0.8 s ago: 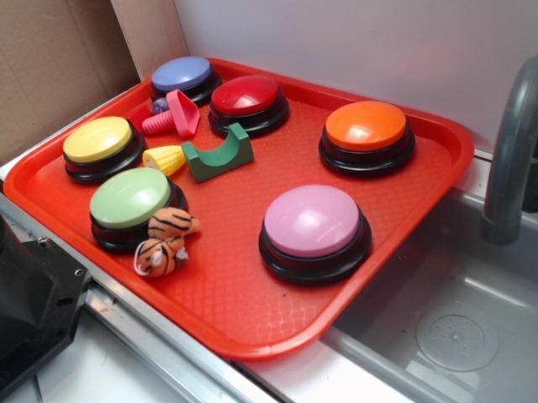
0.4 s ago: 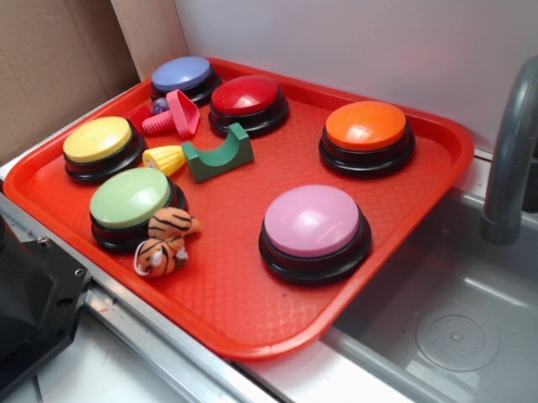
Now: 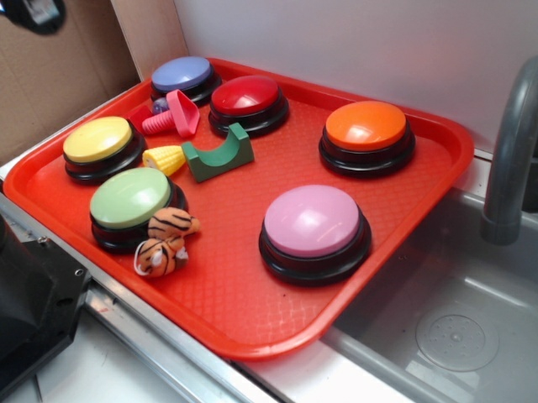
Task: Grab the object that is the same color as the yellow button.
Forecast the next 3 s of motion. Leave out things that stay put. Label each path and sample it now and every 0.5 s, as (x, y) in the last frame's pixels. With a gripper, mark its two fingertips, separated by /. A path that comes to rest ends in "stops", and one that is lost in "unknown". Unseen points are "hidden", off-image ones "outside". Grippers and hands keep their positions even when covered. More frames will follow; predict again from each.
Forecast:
robot's right gripper: (18, 11)/(56, 24) (77, 58)/(111, 81) (117, 100)/(146, 127) (141, 124)/(167, 154) (161, 138)/(186, 170) (162, 149)/(189, 178) (158, 156)/(178, 174)

